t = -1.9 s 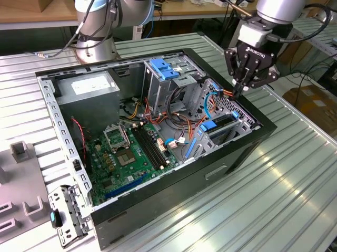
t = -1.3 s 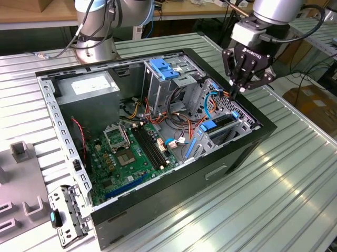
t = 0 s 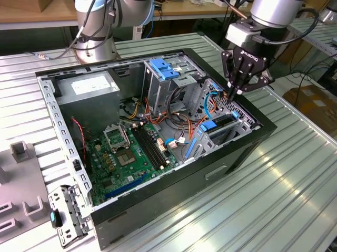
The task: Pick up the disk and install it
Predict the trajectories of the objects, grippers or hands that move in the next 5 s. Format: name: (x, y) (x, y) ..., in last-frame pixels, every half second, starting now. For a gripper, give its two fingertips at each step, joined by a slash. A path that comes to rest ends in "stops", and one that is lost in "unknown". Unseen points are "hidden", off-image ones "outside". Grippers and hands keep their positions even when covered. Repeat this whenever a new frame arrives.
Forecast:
SATA power cable connector: (228, 99) (226, 102) (226, 105) (226, 107) (226, 108) (226, 108) stops
gripper: (232, 96)/(234, 97) (231, 98)/(233, 100) (231, 101)/(233, 102) (231, 103)/(233, 105) (231, 103)/(233, 105) (231, 103)/(233, 105) (231, 103)/(233, 105) (229, 103)/(231, 105) (229, 104)/(231, 106) stops

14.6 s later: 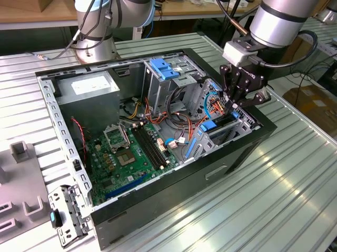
gripper: (230, 110)/(230, 110) (230, 109)/(230, 110) (230, 109)/(230, 110) (229, 110)/(230, 110) (228, 110)/(228, 110) (230, 107)/(230, 107) (233, 101)/(233, 101) (233, 100)/(233, 100) (233, 97)/(233, 98) (234, 95)/(234, 96) (233, 93)/(234, 93)

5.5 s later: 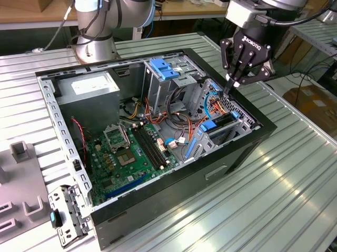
gripper: (230, 91)/(231, 91) (226, 88)/(226, 89) (223, 88)/(223, 89) (221, 88)/(224, 90) (221, 89)/(225, 92) (221, 91)/(225, 94) (221, 95)/(225, 98) (223, 99)/(225, 100) (223, 100)/(225, 101) (222, 102)/(224, 103) (221, 103)/(223, 105)

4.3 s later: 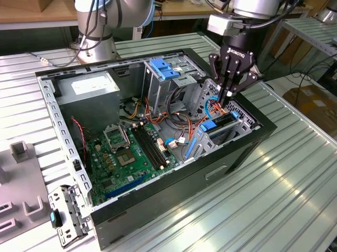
gripper: (223, 101)/(225, 102) (221, 102)/(223, 103) (218, 104)/(220, 105) (219, 105)/(221, 107) (220, 108)/(222, 110) (220, 110)/(222, 111) stops

